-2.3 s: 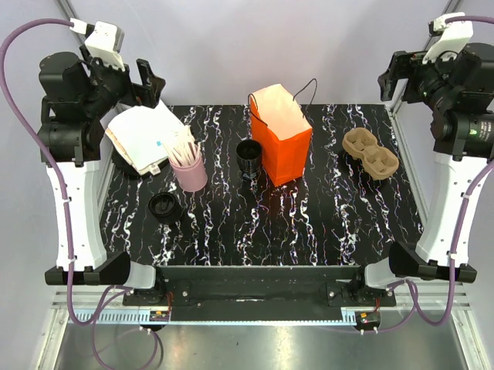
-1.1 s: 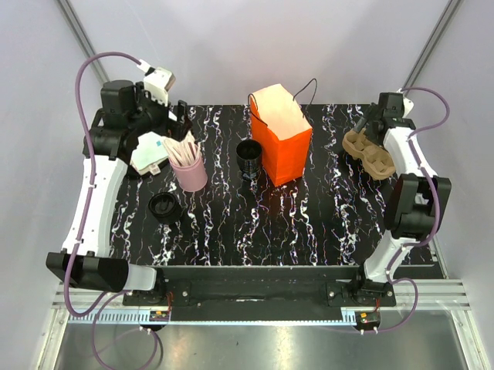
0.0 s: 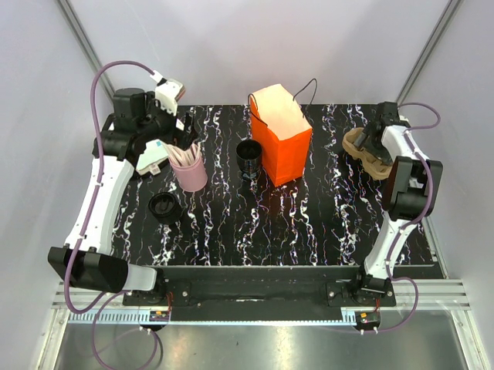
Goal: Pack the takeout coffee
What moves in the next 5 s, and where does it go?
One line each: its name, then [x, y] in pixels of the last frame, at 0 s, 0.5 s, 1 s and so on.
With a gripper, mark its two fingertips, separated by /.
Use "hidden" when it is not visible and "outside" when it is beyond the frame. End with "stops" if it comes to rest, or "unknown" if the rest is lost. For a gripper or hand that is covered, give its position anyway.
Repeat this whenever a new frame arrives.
brown pulp cup carrier: [370, 153] [369, 153] [369, 145] [370, 141] [370, 141] [370, 141] [370, 141] [370, 141] [370, 139] [370, 136] [369, 132]
brown pulp cup carrier: [370, 155] [369, 154] [369, 147] [370, 144] stops
robot's left gripper: [173, 121]/[198, 134] [174, 123]/[198, 137] [175, 125]/[198, 138] [176, 126]/[199, 139] [179, 128]/[202, 141] [181, 128]/[204, 141] [181, 130]/[204, 143] stops
robot's right gripper: [362, 151]/[382, 163] [361, 144]/[383, 153] [357, 134]/[380, 139] [357, 133]/[380, 135] [363, 137]/[384, 138] [363, 136]/[381, 137] [365, 137]/[379, 138] [367, 137]/[377, 138] [368, 137]/[377, 138] [372, 130]/[381, 131] [368, 129]/[377, 130]

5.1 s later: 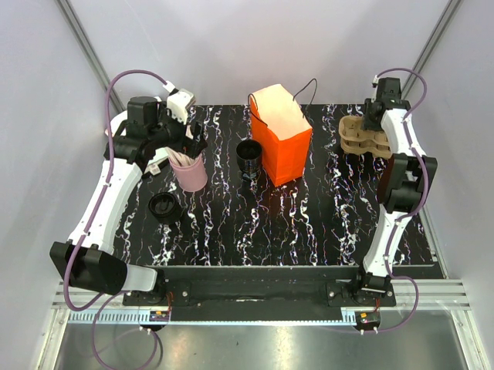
brown pulp cup carrier: [369, 132] [364, 133] [365, 134] [364, 135] [364, 134] [363, 136] [363, 136] [370, 126] [389, 112] [408, 106] [412, 110]
robot's left gripper: [184, 131]/[207, 144] [184, 131]/[207, 144] [184, 131]/[207, 144] [184, 131]/[207, 144] [185, 131]/[207, 144] [185, 131]/[207, 144] [185, 131]/[208, 145] [205, 115]/[227, 135] [268, 114]/[281, 145] [287, 130]/[295, 157] [295, 136]/[300, 152]
robot's right gripper: [365, 129]/[375, 130] [361, 129]/[370, 130] [358, 130]/[374, 131] [356, 136]/[372, 136] [358, 130]/[372, 131] [356, 134]/[370, 135] [358, 136]/[369, 136] [363, 129]/[373, 130] [397, 107]/[410, 109] [408, 101]/[423, 103] [408, 108]/[424, 109]

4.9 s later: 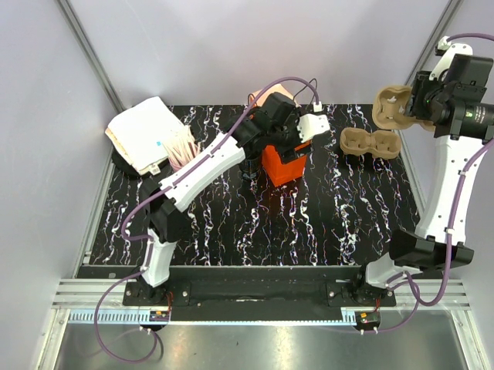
orange paper bag: [281, 135] [281, 136] [292, 147] [305, 163] [311, 192] [306, 192] stops
brown pulp cup carrier: [412, 109] [413, 112] [418, 107] [423, 101] [420, 92] [390, 107] [357, 121] [330, 139] [319, 158] [315, 167] [313, 171]
robot's left gripper: [293, 134]/[300, 155] [297, 141]/[300, 149] [300, 145]/[300, 145] [314, 171]/[314, 172] [307, 205]/[306, 206] [299, 185]/[292, 208] [278, 137]/[281, 173] [228, 112]/[248, 138] [243, 109]/[264, 130] [254, 111]/[274, 129] [256, 114]/[275, 131]
robot's right gripper: [408, 105]/[424, 107] [408, 107]/[424, 108] [409, 106]/[426, 107] [419, 95]/[437, 97] [417, 84]/[435, 84] [374, 102]/[390, 97] [345, 117]/[358, 108] [317, 138]/[329, 128] [312, 162]/[322, 151] [312, 166]/[321, 155] [310, 168]/[319, 157]

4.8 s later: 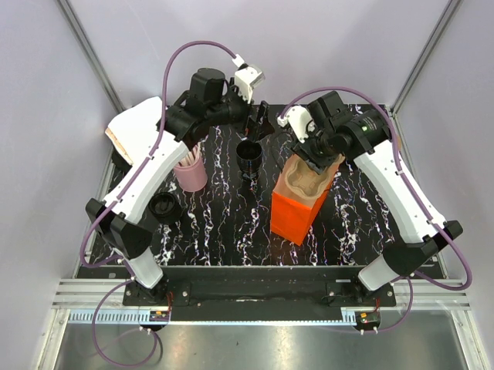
orange paper bag: [304, 192] [304, 192] [304, 192] [304, 192] [304, 192] [303, 193] [303, 194] [303, 197] [303, 200] stops
brown pulp cup carrier: [314, 168] [313, 173] [312, 175] [311, 175] [310, 173] [309, 172] [308, 175] [307, 180] [306, 185] [306, 188] [306, 192]
robot's left gripper: [255, 112]/[275, 129] [257, 117]/[275, 131] [266, 123]/[279, 137] [270, 125]/[280, 136] [274, 131]/[278, 135] stops
robot's right gripper: [311, 167]/[320, 156] [310, 172]/[318, 161] [309, 173]/[317, 162] [309, 174]/[316, 163] [308, 169]/[316, 158] [308, 169]/[316, 158] [306, 173]/[313, 163] [304, 179]/[311, 169] [301, 184]/[308, 174] [301, 185]/[309, 176] [303, 189]/[310, 180]

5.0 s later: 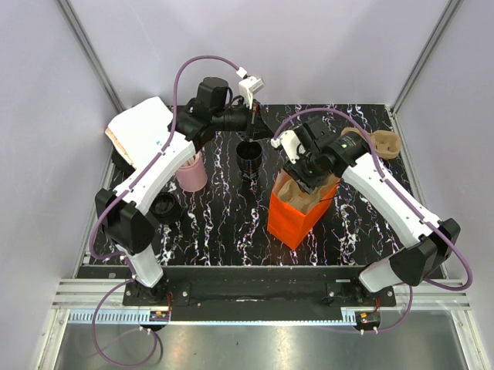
brown pulp cup carrier: [306, 192] [304, 196] [304, 198] [303, 201] stops
robot's right gripper: [303, 189]/[310, 180] [303, 194]/[310, 186] [302, 197]/[310, 188] [301, 199]/[311, 188] [299, 201]/[313, 185] [297, 188]/[315, 166] [301, 173]/[321, 149] [313, 177]/[332, 150] [327, 182]/[347, 151] [333, 194]/[346, 168] [336, 195]/[351, 166]

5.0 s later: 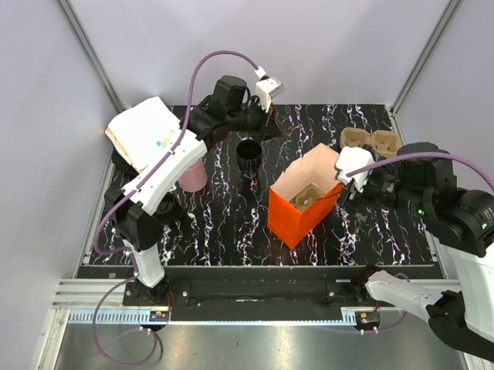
orange paper bag: [306, 194] [306, 190] [306, 184] [309, 169] [310, 175] [309, 165] [307, 153] [303, 143] [307, 135] [309, 132] [310, 132]
brown pulp cup carrier: [303, 204] [303, 200] [304, 193] [305, 179] [309, 186] [307, 176] [307, 165] [304, 152] [305, 146] stops
robot's left gripper: [282, 134]/[282, 134] [283, 132]/[283, 132] [291, 115]/[291, 115] [295, 108]/[295, 108] [298, 118]/[298, 118] [294, 106]/[294, 106] [285, 93]/[285, 93] [286, 89]/[286, 89] [282, 80]/[295, 90] [266, 63]/[293, 81] [163, 69]/[197, 82]
robot's right gripper: [337, 197]/[351, 167] [338, 199]/[347, 180] [343, 174]/[343, 174] [340, 160]/[340, 160] [339, 158]/[339, 158] [340, 147]/[340, 147] [337, 130]/[337, 130] [342, 111]/[342, 111] [335, 111]/[356, 97] [335, 89]/[366, 71] [306, 131]/[329, 106]

